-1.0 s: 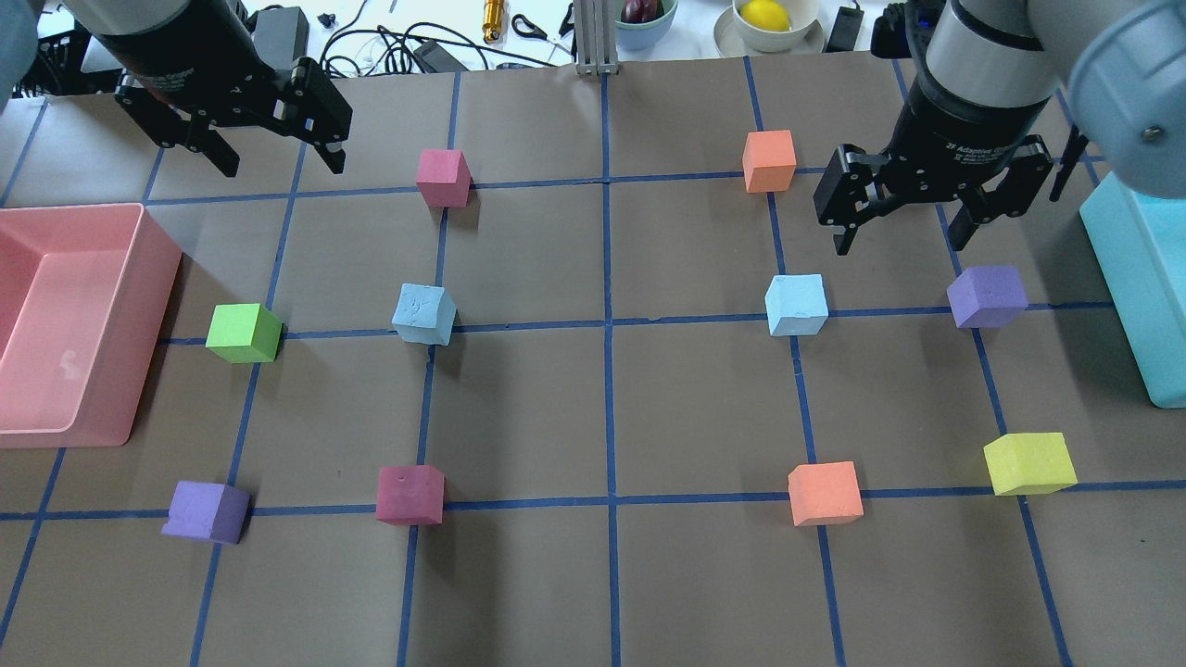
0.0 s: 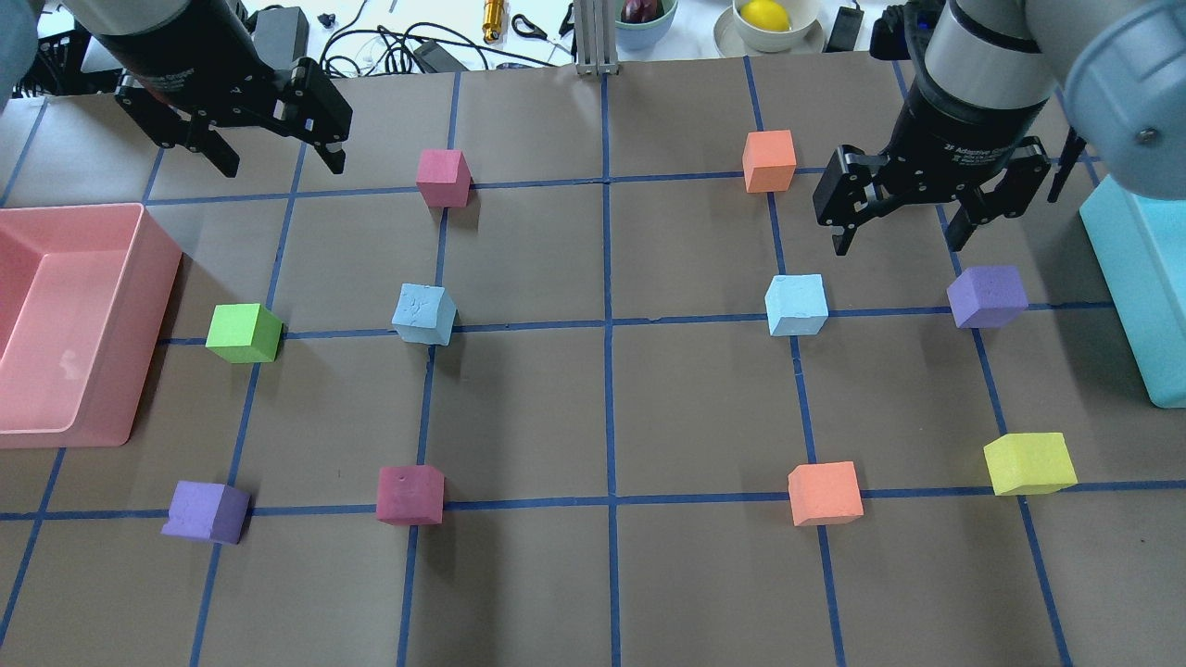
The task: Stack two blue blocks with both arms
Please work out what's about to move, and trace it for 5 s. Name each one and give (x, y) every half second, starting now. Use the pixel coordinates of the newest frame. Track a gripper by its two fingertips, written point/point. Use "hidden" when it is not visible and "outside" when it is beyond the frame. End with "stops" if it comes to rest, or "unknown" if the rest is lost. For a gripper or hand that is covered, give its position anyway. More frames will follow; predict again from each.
light blue block: (795, 304) (795, 304) (795, 304) (795, 304) (795, 304) (795, 304) (785, 293) (731, 238) (654, 265) (619, 276) (609, 280)
robot's left gripper: (241, 171)/(338, 166) (240, 171)/(338, 167) (241, 172)/(339, 167) (247, 182)/(343, 178) (291, 220)/(375, 216) (339, 284)/(411, 280) (360, 291)/(428, 288) (375, 305)/(439, 304) (391, 311)/(454, 312) (394, 317)/(455, 319) (404, 322)/(450, 323)
robot's right gripper: (842, 247)/(946, 244) (834, 262)/(931, 258) (805, 261)/(885, 259) (784, 291)/(855, 290) (772, 293)/(840, 294) (765, 302)/(830, 303) (772, 294)/(811, 294) (708, 237)/(749, 239) (623, 260)/(662, 264) (599, 282)/(637, 286) (585, 277)/(622, 282)

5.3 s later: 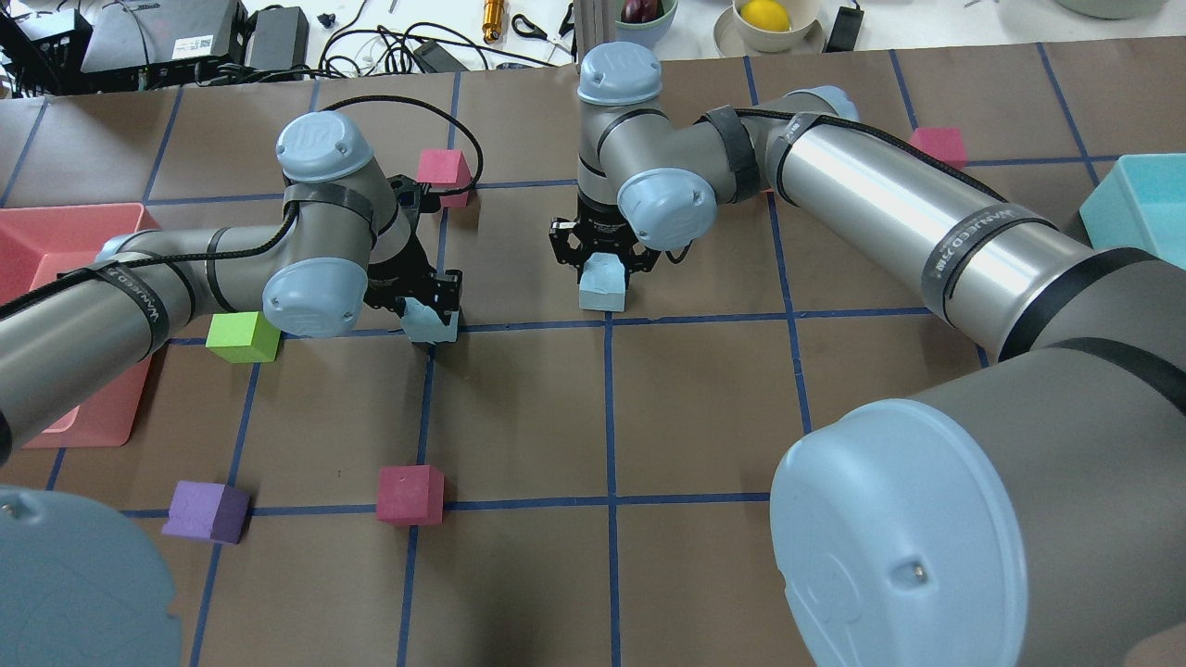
light blue block: (430, 313) (437, 298) (448, 261) (509, 239) (576, 252) (590, 257) (604, 262) stops
robot's left gripper: (411, 319)/(446, 320) (416, 306)/(447, 306) (427, 266)/(459, 265) (488, 242)/(522, 237) (557, 255)/(591, 250) (584, 256)/(618, 253) (588, 268)/(621, 265) (581, 274)/(639, 268) (547, 230)/(618, 224) (393, 179)/(474, 176) (242, 192)/(340, 188)
robot's right gripper: (586, 280)/(625, 284) (578, 275)/(640, 282) (616, 213)/(684, 222) (739, 168)/(822, 171) (791, 174)/(882, 173) (795, 167)/(887, 166) (806, 161)/(902, 161) (812, 169)/(910, 169) (815, 170)/(914, 170) (828, 168)/(925, 167) (843, 164)/(941, 160)

